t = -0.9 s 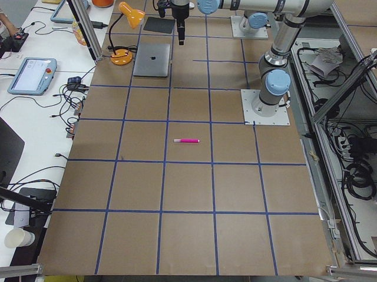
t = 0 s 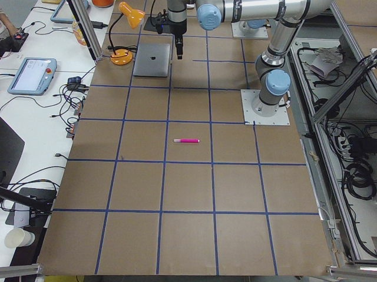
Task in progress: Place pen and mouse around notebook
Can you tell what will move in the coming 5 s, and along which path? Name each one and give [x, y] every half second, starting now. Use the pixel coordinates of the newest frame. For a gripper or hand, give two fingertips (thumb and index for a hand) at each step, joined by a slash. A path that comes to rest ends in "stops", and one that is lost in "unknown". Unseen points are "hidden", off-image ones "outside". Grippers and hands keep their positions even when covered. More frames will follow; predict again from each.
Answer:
pink pen: [187, 140] [187, 140] [187, 140] [187, 140] [187, 140] [187, 140] [187, 126] [187, 104] [187, 81] [188, 71] [188, 67]
right gripper: [180, 59]/[180, 56] [181, 92]/[181, 87] [186, 127]/[186, 123] [186, 136]/[186, 131] [185, 139]/[185, 135] [185, 142]/[185, 139] [186, 128]/[186, 125] [187, 106]/[186, 103] [189, 83]/[186, 80] [189, 72]/[186, 70] [190, 67]/[187, 66]

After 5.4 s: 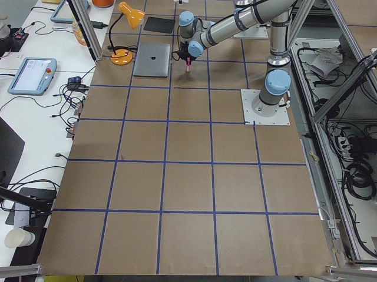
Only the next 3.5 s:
white computer mouse: hidden hidden [158, 15] [158, 17] [158, 21] stops
right gripper: [190, 63]/[187, 63] [191, 59]/[187, 59] [192, 55]/[187, 54] [189, 48]/[184, 50] [186, 43]/[183, 46] [181, 44]/[181, 47] [176, 44]/[175, 47] [175, 43]/[174, 47]
human hand: outside outside outside [12, 25]/[12, 28] [17, 27]/[16, 30] [20, 29]/[18, 33] stops

